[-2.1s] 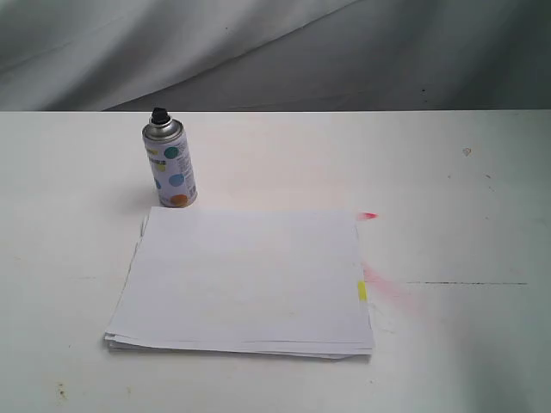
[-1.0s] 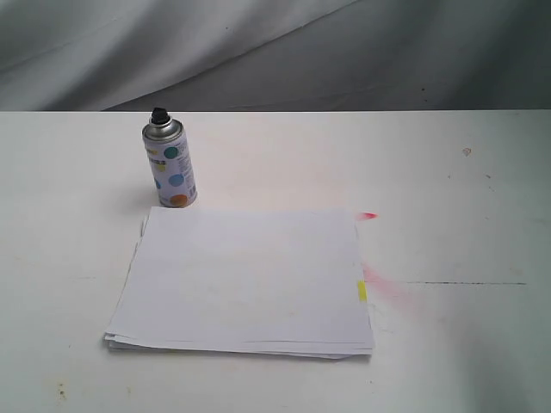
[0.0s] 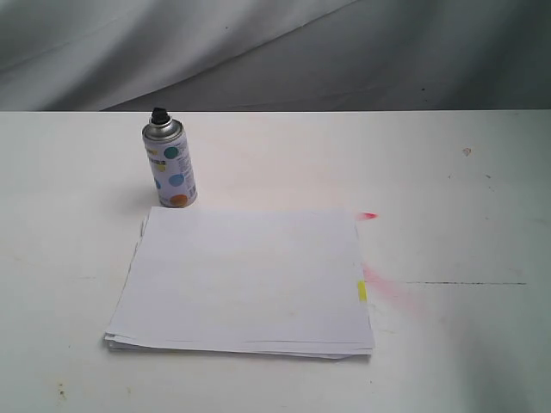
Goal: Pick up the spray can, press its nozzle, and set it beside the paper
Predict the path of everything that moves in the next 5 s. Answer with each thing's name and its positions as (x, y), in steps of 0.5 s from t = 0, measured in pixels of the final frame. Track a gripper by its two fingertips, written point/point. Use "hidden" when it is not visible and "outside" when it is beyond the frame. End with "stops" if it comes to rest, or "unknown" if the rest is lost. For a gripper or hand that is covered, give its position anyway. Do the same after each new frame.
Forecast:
robot's left gripper: outside outside (115, 183)/(115, 183) (155, 189)/(155, 189) (134, 187)/(177, 191) (119, 184)/(191, 191) (124, 186)/(194, 193) (139, 175)/(207, 185) (142, 160)/(207, 165) (148, 156)/(211, 165) (160, 156)/(200, 164)

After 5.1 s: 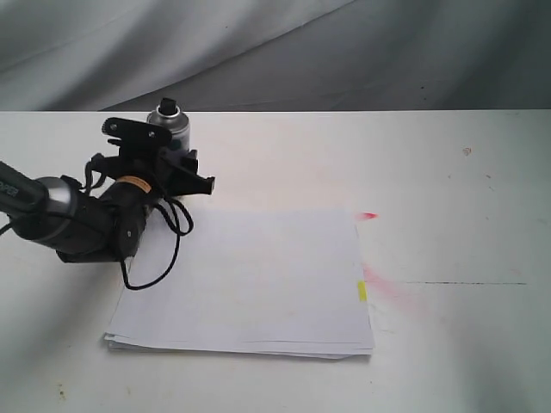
spray can with coloured dots: (170, 153) (152, 76) (143, 161) (158, 208) (172, 216) (165, 196) (167, 185) (170, 179) stops
robot's left gripper: (160, 145)/(200, 154) (143, 76)/(190, 94) (129, 174)/(172, 195) (162, 196)/(201, 228) (168, 191)/(198, 234) (158, 186)/(186, 225) (159, 164)/(181, 208) (165, 157)/(183, 204) (165, 157)/(183, 204) (161, 156)/(180, 203) (160, 156)/(179, 203)

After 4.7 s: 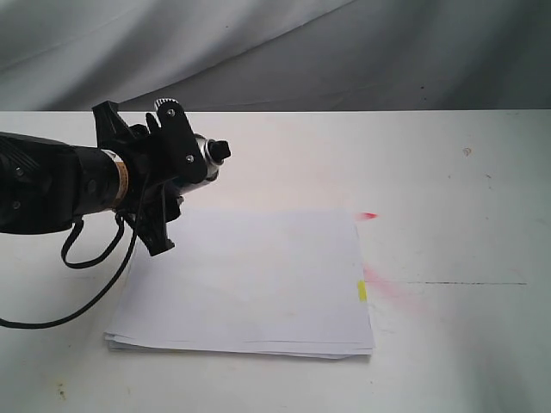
spray can with coloured dots: (168, 177) (168, 177) (168, 177) (166, 176) (163, 175) (163, 175) (163, 175) (152, 176) (149, 176) (150, 176) (153, 175)
robot's left gripper: (160, 156)/(179, 203) (160, 156)/(179, 203) (160, 156)/(179, 203) (157, 156)/(177, 202) (152, 155)/(172, 201) (152, 155)/(172, 201) (152, 155)/(172, 201) (142, 159)/(163, 205) (138, 159)/(159, 205) (138, 159)/(159, 205) (150, 160)/(170, 205)
robot's right gripper: outside outside outside (275, 139)/(275, 139) (239, 113)/(239, 113) (220, 132)/(220, 132) (220, 131)/(220, 131) (198, 149)/(198, 149) (190, 148)/(190, 148) (190, 145)/(190, 145) (220, 123)/(220, 123)

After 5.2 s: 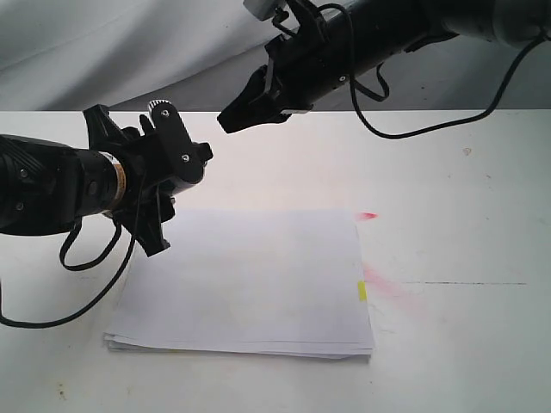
spray can with coloured dots: (156, 175) (124, 111) (101, 59) (113, 77) (121, 121) (127, 146) (133, 161) stops
robot's left gripper: (150, 160)/(170, 205) (131, 114)/(173, 142) (93, 56)/(137, 64) (120, 79)/(159, 86) (116, 129)/(153, 131) (130, 155)/(165, 160) (130, 155)/(166, 162) (130, 154)/(166, 163) (115, 131)/(162, 141) (90, 96)/(144, 107) outside
robot's right gripper: (221, 124)/(221, 124) (248, 107)/(248, 107) (264, 83)/(264, 83) (264, 83)/(264, 83) (264, 83)/(264, 83) (264, 83)/(264, 83) (264, 83)/(264, 83) (264, 83)/(264, 83) (264, 83)/(264, 83) (265, 75)/(265, 75) outside

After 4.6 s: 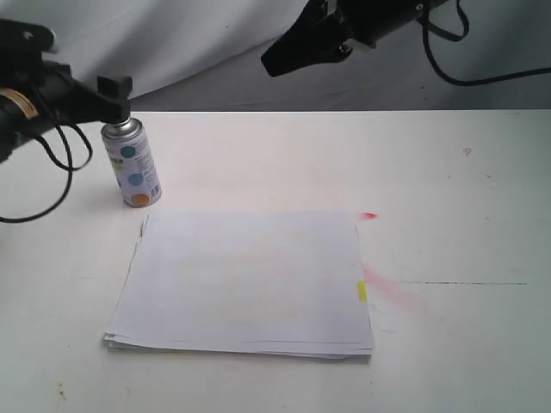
robot's left gripper: (73, 68)/(131, 80) outside outside outside outside outside outside outside stops
robot's right gripper: (266, 62)/(266, 62) outside outside (485, 205)/(485, 205) (464, 246)/(464, 246) (466, 298)/(466, 298) (468, 297)/(468, 297) (468, 297)/(468, 297) (488, 281)/(488, 281) outside outside

